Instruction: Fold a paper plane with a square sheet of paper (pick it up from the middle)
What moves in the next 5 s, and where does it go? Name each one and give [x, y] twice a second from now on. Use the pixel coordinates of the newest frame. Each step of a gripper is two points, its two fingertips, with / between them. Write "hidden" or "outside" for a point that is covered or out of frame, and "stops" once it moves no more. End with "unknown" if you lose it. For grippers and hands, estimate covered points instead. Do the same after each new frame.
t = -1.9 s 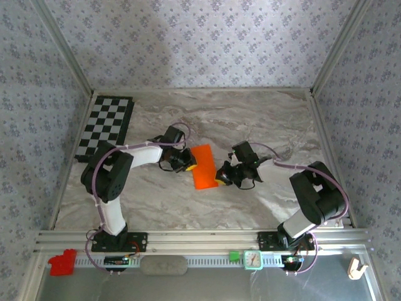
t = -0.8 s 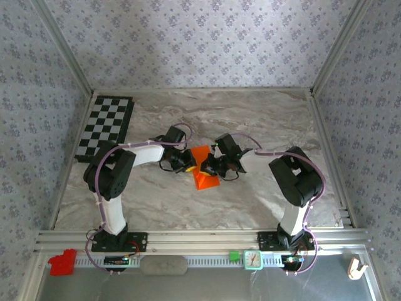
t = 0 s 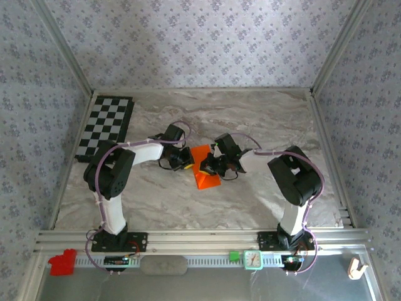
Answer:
robot's left gripper: [192, 165]/[193, 165] [192, 165]/[193, 165] [192, 165]/[193, 165] [192, 165]/[193, 165] [192, 165]/[193, 165] [192, 165]/[193, 165] [192, 165]/[193, 165] [188, 158]/[191, 156] [187, 159]/[189, 158] [197, 168]/[197, 168] [196, 170]/[196, 169]

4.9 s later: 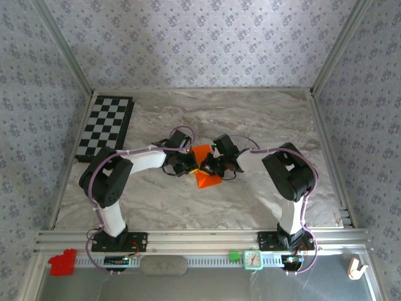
robot's left gripper: [196, 169]/[197, 169] [194, 171]/[194, 171] [194, 170]/[194, 170] [195, 169]/[195, 169] [198, 177]/[201, 176] [200, 181]/[201, 181] [199, 183]/[199, 183] [197, 185]/[197, 185] [188, 188]/[188, 188] [197, 177]/[197, 177] [196, 179]/[197, 179]

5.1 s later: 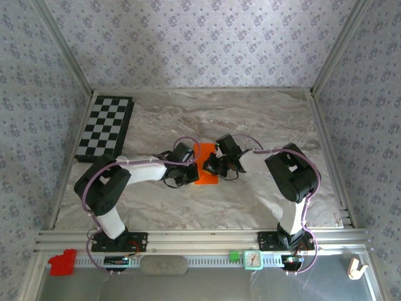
robot's left gripper: [197, 179]/[197, 179] [197, 179]/[197, 179] [197, 179]/[197, 179] [196, 180]/[197, 180] [196, 180]/[196, 180] [194, 181]/[194, 180] [204, 172]/[204, 172] [201, 177]/[202, 177] [192, 184]/[193, 184] [191, 171]/[196, 170] [197, 165]/[200, 164]
robot's right gripper: [204, 169]/[204, 169] [204, 168]/[204, 168] [202, 173]/[202, 173] [212, 163]/[212, 163] [219, 151]/[219, 151] [209, 168]/[209, 168] [209, 167]/[209, 167] [209, 167]/[209, 167] [209, 167]/[209, 167] [206, 157]/[212, 159] [214, 159]/[221, 165]

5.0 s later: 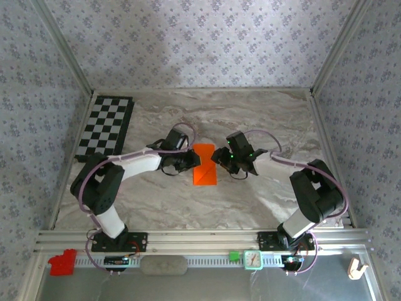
orange folded paper: [204, 164] [204, 164] [204, 164] [204, 164] [204, 164] [204, 164] [205, 160] [197, 138] [193, 131] stops
robot's left gripper: [197, 165]/[200, 164] [197, 166]/[198, 166] [195, 168]/[196, 168] [195, 168]/[196, 168] [195, 168]/[196, 168] [195, 169]/[196, 168] [187, 160]/[194, 154] [179, 152]/[187, 138] [185, 140]/[188, 128] [186, 136]/[188, 129] [186, 138]/[187, 135]
robot's right gripper: [214, 159]/[221, 165] [209, 159]/[217, 165] [205, 165]/[211, 170] [204, 164]/[208, 168] [204, 166]/[207, 169] [205, 168]/[206, 169] [205, 164]/[206, 164] [200, 139]/[200, 140] [196, 131]/[196, 132] stops

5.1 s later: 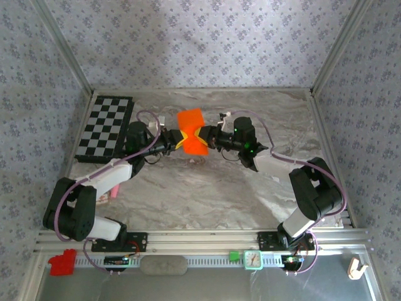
orange folded paper: [193, 132] [184, 135] [171, 142] [175, 155] [179, 159] [179, 159] [179, 159] [185, 161] [192, 164] stops
robot's left gripper: [186, 137]/[187, 136] [178, 139]/[179, 139] [165, 144]/[166, 145] [177, 158]/[182, 159] [179, 153]/[192, 149] [135, 152]/[151, 138] [129, 153]/[144, 138] [134, 152]/[148, 138] [142, 155]/[156, 142] [160, 171]/[172, 159] [172, 177]/[180, 169]
robot's right gripper: [195, 133]/[197, 135] [215, 131]/[225, 138] [234, 127]/[252, 135] [244, 131]/[261, 141] [235, 138]/[252, 148] [186, 153]/[204, 157] [165, 160]/[182, 161] [176, 166]/[192, 165] [187, 169]/[203, 165] [192, 163]/[204, 164] [193, 164]/[204, 167]

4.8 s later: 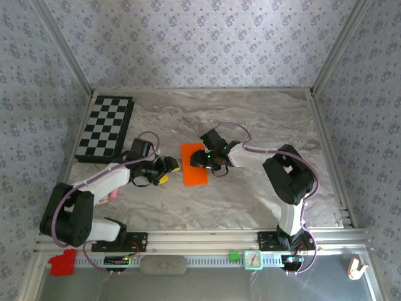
robot's left gripper: [169, 177]/[178, 168] [175, 180]/[183, 172] [180, 182]/[185, 177] [182, 181]/[187, 176] [186, 174]/[189, 170] [185, 169]/[188, 166] [186, 167]/[186, 167] stops
robot's right gripper: [193, 163]/[205, 166] [194, 164]/[204, 167] [195, 164]/[204, 166] [196, 164]/[204, 166] [195, 164]/[204, 166] [195, 163]/[204, 166] [194, 159]/[207, 161] [192, 170]/[210, 158] [188, 182]/[200, 165] [190, 176]/[195, 167] [190, 175]/[194, 168]

